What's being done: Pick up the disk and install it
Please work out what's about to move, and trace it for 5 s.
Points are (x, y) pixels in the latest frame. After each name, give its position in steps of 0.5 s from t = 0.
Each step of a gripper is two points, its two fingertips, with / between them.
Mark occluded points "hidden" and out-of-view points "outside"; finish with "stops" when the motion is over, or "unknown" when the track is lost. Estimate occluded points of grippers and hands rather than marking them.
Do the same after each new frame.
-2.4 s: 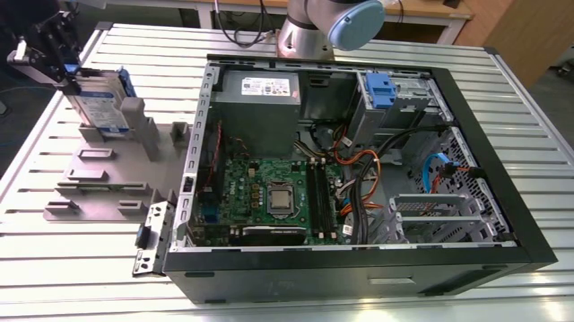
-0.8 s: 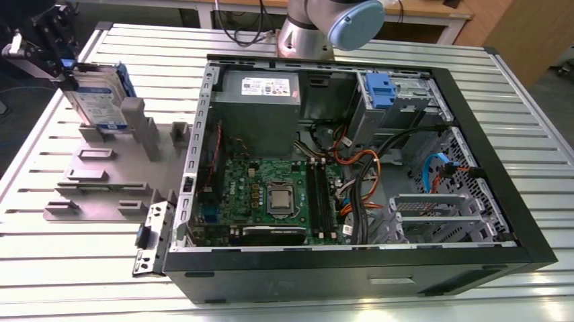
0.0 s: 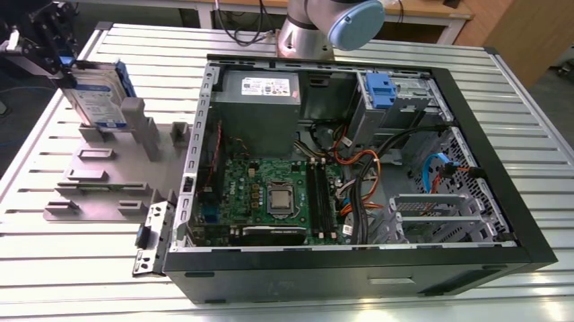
hard disk in blue caddy: (101, 98) (101, 96) (100, 94) (99, 93) (99, 92) (99, 91) (98, 91) (97, 89) stops
gripper: (79, 77)/(72, 88) (78, 76)/(71, 86) (77, 74)/(70, 84) (76, 72)/(69, 83) (75, 71)/(68, 81) (75, 70)/(67, 81) (74, 69)/(67, 80) (73, 68)/(66, 78) (72, 66)/(64, 76) stops

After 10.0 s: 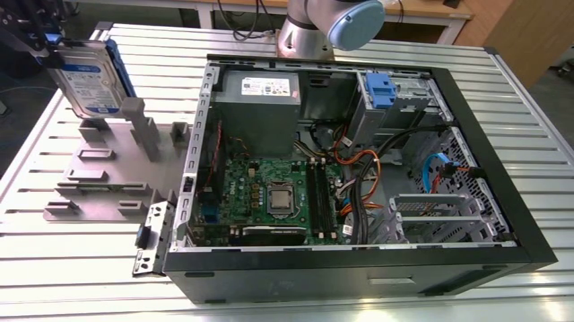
gripper: (67, 57)/(59, 68) (67, 57)/(59, 67) (65, 53)/(56, 63) (64, 52)/(56, 63) (64, 51)/(56, 62) (64, 51)/(55, 61) (63, 50)/(55, 61) stops

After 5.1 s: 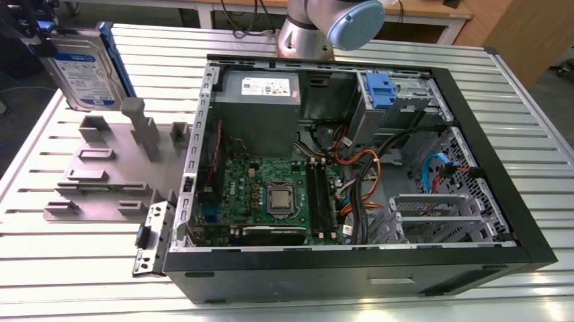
hard disk in blue caddy: (90, 72) (89, 71) (89, 70) (88, 69) (87, 66) (85, 63) stops
gripper: (61, 47)/(52, 57) (61, 46)/(52, 56) (60, 45)/(52, 56) (60, 44)/(51, 55) (57, 40)/(48, 50) (56, 38)/(47, 48) (56, 37)/(47, 48) stops

